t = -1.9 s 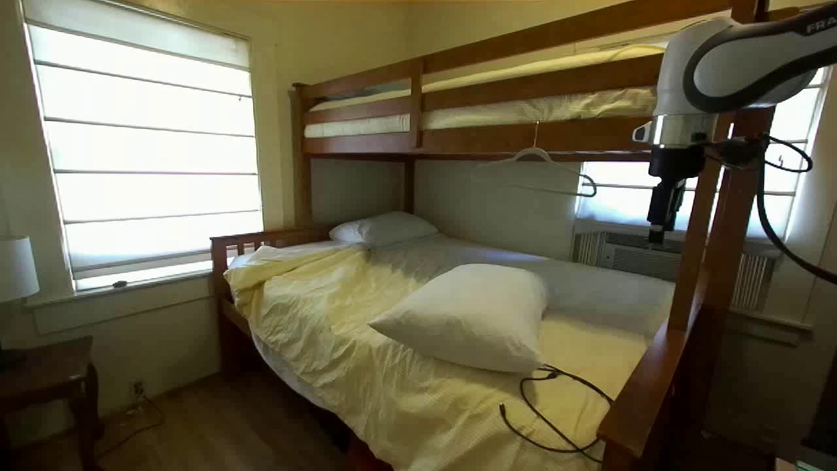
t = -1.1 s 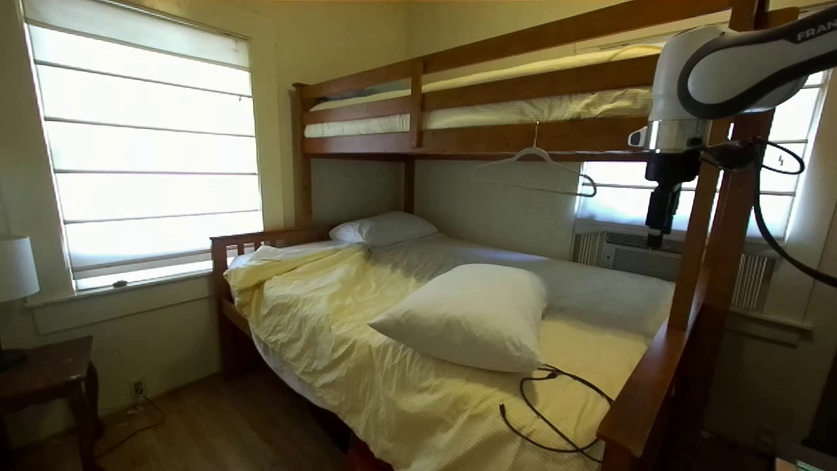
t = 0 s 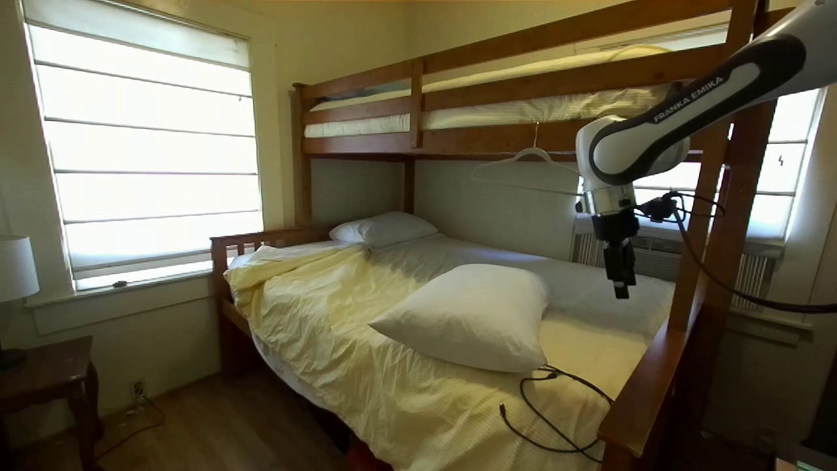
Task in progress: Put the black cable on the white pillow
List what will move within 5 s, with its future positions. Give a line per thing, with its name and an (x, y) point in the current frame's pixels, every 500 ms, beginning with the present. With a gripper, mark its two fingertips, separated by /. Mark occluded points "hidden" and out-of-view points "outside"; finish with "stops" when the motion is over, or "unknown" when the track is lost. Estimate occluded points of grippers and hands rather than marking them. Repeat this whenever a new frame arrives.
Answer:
gripper: (630, 284)/(623, 297) (606, 286)/(589, 299) (597, 303)/(574, 317) (606, 315)/(585, 330) (600, 326)/(588, 343) (598, 344)/(590, 362) (593, 354)/(582, 374) (587, 357)/(583, 376) (589, 370)/(588, 386) (590, 379)/(589, 387) (593, 380)/(592, 381)

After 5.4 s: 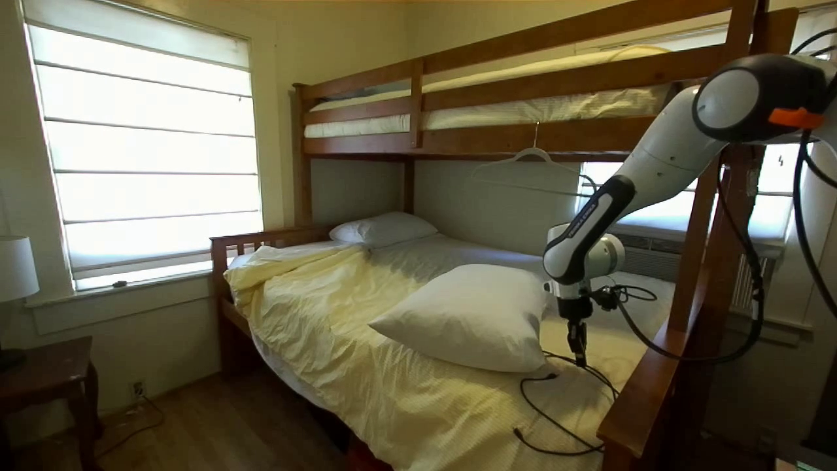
black cable: (566, 404) (567, 381) (566, 376) (561, 371) (560, 333) (538, 251) (522, 224) (507, 224) (491, 228) (485, 237) (483, 248)
gripper: (583, 365)/(583, 365) (578, 310)/(578, 311) (581, 306)/(581, 307) (579, 306)/(578, 307) (550, 229)/(549, 230) (549, 134)/(548, 135) (548, 120)/(547, 120) (527, 108)/(526, 108) (491, 124)/(490, 124) (489, 127)/(488, 127) (483, 155)/(482, 155)

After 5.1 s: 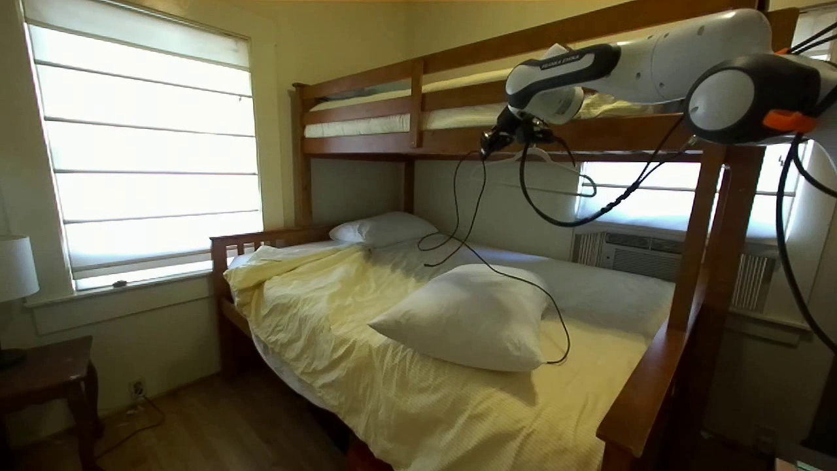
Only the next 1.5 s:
black cable: (483, 250) (486, 262) (495, 283) (498, 290)
gripper: (483, 159)/(482, 159) (489, 173)/(487, 173) (512, 163)/(498, 165) (524, 142)/(508, 146)

